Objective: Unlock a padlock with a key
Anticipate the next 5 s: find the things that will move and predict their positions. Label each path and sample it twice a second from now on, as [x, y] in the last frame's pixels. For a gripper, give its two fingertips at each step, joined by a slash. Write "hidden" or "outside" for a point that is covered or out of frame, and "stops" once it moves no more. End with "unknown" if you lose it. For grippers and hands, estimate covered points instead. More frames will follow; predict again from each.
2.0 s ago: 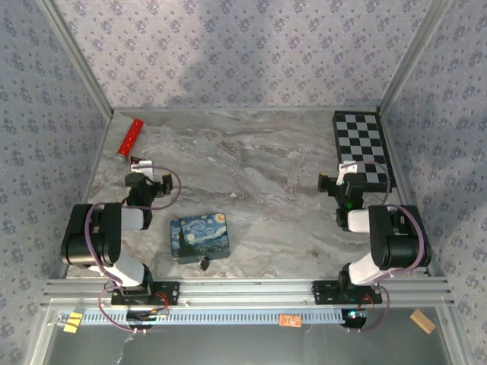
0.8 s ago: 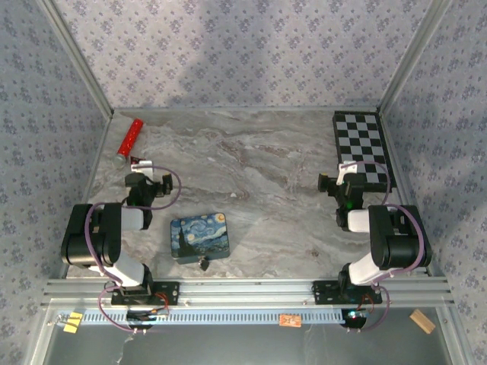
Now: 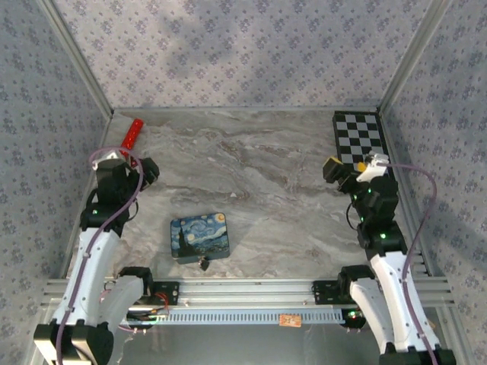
robot's left gripper: [125, 178]/[149, 162] [184, 206]/[209, 201] [192, 207]/[217, 202] stops
robot's right gripper: [333, 158]/[359, 165] [301, 197]/[325, 202] [310, 241]/[328, 247] [315, 254]/[325, 259] [315, 253]/[322, 257] [316, 253]/[321, 257] [316, 253]/[319, 255] [310, 245]/[322, 253] [311, 248]/[320, 253] [313, 248]/[317, 250] [312, 247]/[313, 247]

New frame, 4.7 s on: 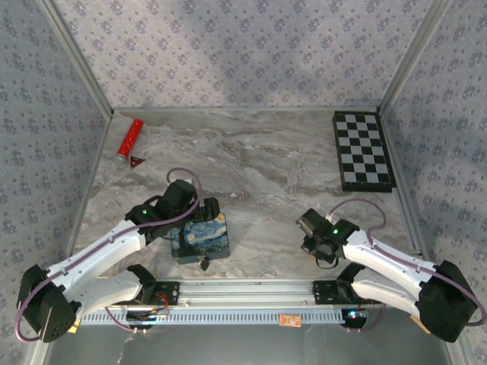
small silver key: hidden hidden hidden [254, 178] [243, 183] [240, 185] [239, 186] [239, 186] [239, 186] hidden [254, 184]
robot's left gripper: [190, 209]/[216, 205] [193, 209]/[219, 205] [214, 202]/[235, 200] [233, 186]/[249, 199] [240, 185]/[249, 200] [244, 189]/[247, 194] [244, 191]/[245, 192] [243, 190]/[244, 193] [243, 190]/[244, 192] [243, 183]/[243, 184] [247, 177]/[247, 178]
robot's right gripper: [313, 247]/[315, 248] [306, 238]/[307, 238] [281, 193]/[282, 193] [259, 173]/[259, 173] [248, 177]/[248, 177] [245, 179]/[245, 179] [245, 178]/[245, 178] [245, 178]/[245, 178] [245, 179]/[245, 179] [247, 178]/[251, 178] [274, 175]/[282, 182]

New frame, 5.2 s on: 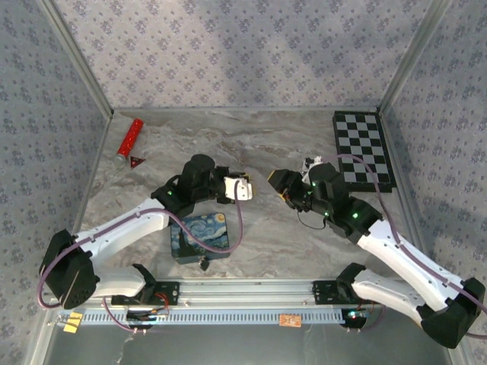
Starry Night tin box: [199, 238] [199, 238] [199, 238] [199, 238] [199, 238] [199, 238] [199, 238] [199, 238] [215, 234] [226, 223] [241, 202]
small metal padlock: [204, 264] [204, 264] [204, 264] [204, 264] [204, 264] [204, 264] [204, 264] [204, 264] [215, 258] [223, 248] [235, 226]
small silver key: [254, 184] [255, 187] [255, 188] [256, 189] [258, 186] [267, 176] [269, 184] [276, 192] [276, 192] [277, 192] [280, 190]
robot's left gripper: [251, 178]/[251, 179] [254, 183]/[254, 183] [255, 182]/[255, 183] [255, 183]/[255, 184] [255, 183]/[255, 184] [239, 163]/[243, 172] [194, 182]/[208, 185] [160, 236]/[181, 229] [178, 246]/[198, 235] [197, 232]/[210, 221] [215, 204]/[226, 194]
robot's right gripper: [269, 177]/[276, 185] [258, 179]/[262, 186] [256, 182]/[258, 187] [256, 183]/[258, 186] [258, 185]/[258, 185] [270, 174]/[270, 174] [274, 184]/[274, 184] [280, 191]/[280, 191] stops

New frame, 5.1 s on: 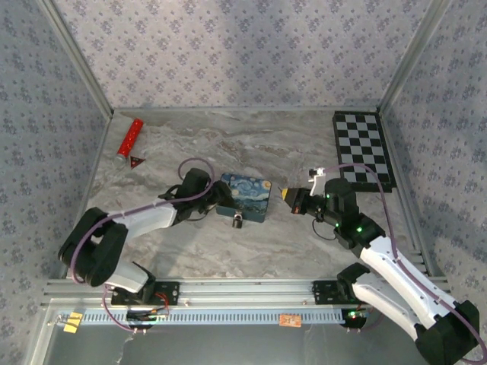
Starry Night tin box: [244, 198] [245, 196] [246, 195] [246, 195] [246, 195] [246, 194] [246, 194] [254, 184] [256, 177] stops
small metal padlock: [237, 221] hidden hidden hidden hidden hidden hidden hidden [255, 186] [257, 181] [258, 179]
small silver key: [281, 190] [282, 192] [283, 194] [284, 195] [284, 195] [284, 195] [283, 195] [280, 199] [278, 203] [272, 203] [265, 199]
robot's left gripper: [217, 199]/[229, 189] [200, 190]/[221, 184] [223, 214]/[237, 217] [233, 217]/[244, 219] [238, 215]/[247, 216] [242, 216]/[247, 217] [244, 216]/[247, 216] [256, 200]/[258, 199] [256, 190]/[258, 189] [258, 185]/[260, 184] [260, 184]/[261, 183]
robot's right gripper: [285, 191]/[285, 191] [289, 191]/[289, 191] [289, 194]/[289, 194] [288, 195]/[288, 195] [288, 195]/[288, 195] [288, 195]/[288, 195] [288, 196]/[288, 196] [284, 200]/[284, 200] [283, 204]/[283, 204] [275, 204]/[275, 204] [269, 200]/[269, 200]

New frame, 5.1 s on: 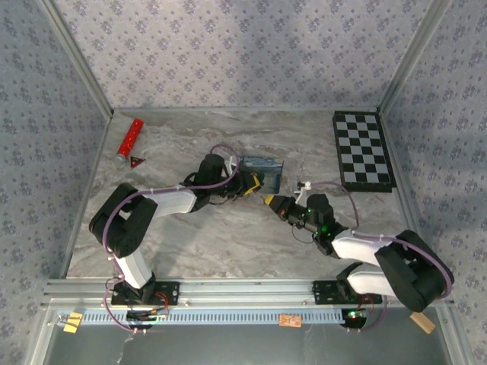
small silver key: [263, 198] [267, 188] [266, 185] [265, 184] [265, 184] [265, 182] [265, 182] [262, 185] [260, 188] [258, 195] [255, 219]
robot's right gripper: [268, 199]/[268, 199] [265, 194]/[265, 194] [264, 192]/[264, 192] stops

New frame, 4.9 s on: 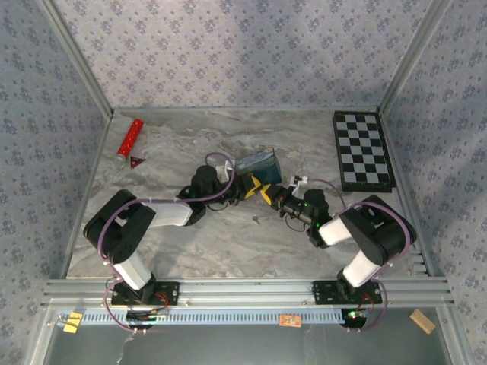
Starry Night tin box: [256, 170] [239, 176] [235, 176] stops
small metal padlock: [257, 179] [240, 182] [235, 189] hidden [232, 198] [231, 198] [231, 198] [231, 198] [231, 198] hidden hidden
small silver key: [256, 219] [251, 220] [251, 220] [251, 220] hidden [251, 220] [251, 220] [251, 220] hidden hidden [255, 196]
robot's left gripper: [261, 185]/[262, 183] [241, 189]/[243, 188] [237, 192]/[239, 192] [232, 196]/[235, 196] [225, 200]/[235, 199] [218, 202]/[229, 201] [216, 202]/[228, 201] [214, 202]/[226, 200] [215, 201]/[226, 200] [231, 205]/[240, 208] [241, 203]/[246, 210]
robot's right gripper: [263, 187]/[263, 187] [273, 195]/[278, 200] [263, 209]/[274, 211] [248, 212]/[260, 212] [250, 215]/[258, 215] [251, 215]/[256, 215] [248, 215]/[254, 214] [250, 218]/[256, 217] [257, 220]/[258, 220] [262, 208]/[262, 208] [261, 197]/[261, 197]

